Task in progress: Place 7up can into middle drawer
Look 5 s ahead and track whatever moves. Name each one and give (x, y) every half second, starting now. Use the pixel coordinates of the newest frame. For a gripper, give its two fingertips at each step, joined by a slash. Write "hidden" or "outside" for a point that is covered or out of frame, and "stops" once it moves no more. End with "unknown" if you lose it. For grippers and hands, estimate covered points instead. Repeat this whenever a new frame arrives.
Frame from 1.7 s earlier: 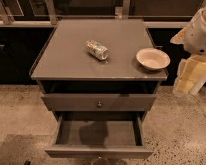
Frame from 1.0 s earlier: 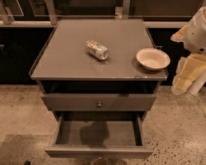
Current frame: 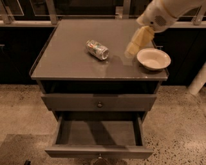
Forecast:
silver 7up can: (97, 50) (97, 50) (97, 50) (97, 50) (97, 50) (97, 50) (97, 50) (96, 50) (94, 50) (93, 51) (93, 51)
robot gripper with yellow fingers: (128, 56)/(137, 21) (120, 50)/(129, 17) (114, 49)/(125, 19) (109, 51)/(121, 24) (101, 54)/(113, 30) (96, 56)/(108, 34) (92, 59)/(103, 38) (89, 60)/(98, 42) (90, 58)/(96, 45) stops

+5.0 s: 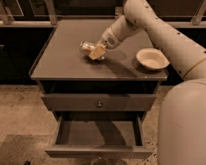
silver 7up can: (93, 51) (93, 49) (90, 50) (95, 55) (99, 68) (104, 85) (108, 102) (109, 107) (111, 121) (112, 131) (110, 137)
robot gripper with yellow fingers: (91, 57)/(95, 46) (93, 57)/(97, 44) (89, 60)/(96, 45) (93, 65)/(101, 51) (96, 78)/(105, 65) (99, 95)/(109, 83) (102, 113)/(113, 101) (103, 117)/(113, 106) (107, 130)/(115, 119) (108, 139)/(115, 130) (107, 143)/(114, 136)

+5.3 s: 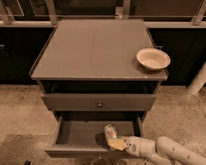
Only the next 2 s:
silver 7up can: (112, 137) (114, 133) (114, 131) (114, 130) (114, 129)
robot gripper with yellow fingers: (109, 142)/(116, 137) (111, 137)/(117, 133) (112, 135)/(117, 131) (111, 133)/(117, 130) (111, 132)/(117, 129)

